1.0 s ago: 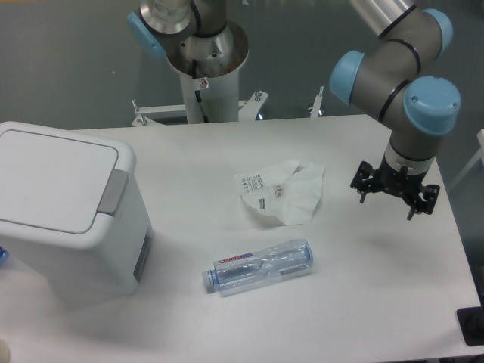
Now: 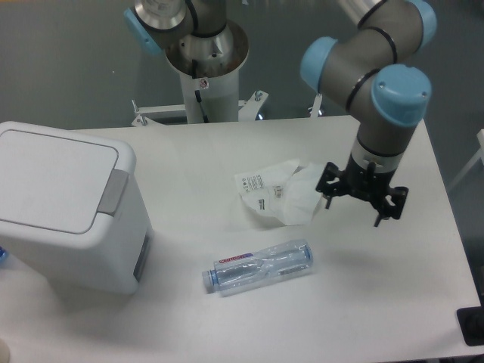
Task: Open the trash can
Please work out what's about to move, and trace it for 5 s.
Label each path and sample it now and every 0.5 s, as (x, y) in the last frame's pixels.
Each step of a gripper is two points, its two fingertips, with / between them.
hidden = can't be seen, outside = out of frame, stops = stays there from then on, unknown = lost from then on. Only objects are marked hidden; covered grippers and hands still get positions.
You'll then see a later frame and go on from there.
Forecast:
gripper: (377, 223)/(332, 207) (328, 226)/(281, 211) (258, 226)/(208, 209) (193, 201)/(140, 176) (170, 208)/(119, 182) (170, 217)/(120, 190) (165, 220)/(116, 193) (166, 220)/(115, 194) (167, 224)/(117, 198) (171, 224)/(119, 197) (245, 218)/(191, 200)

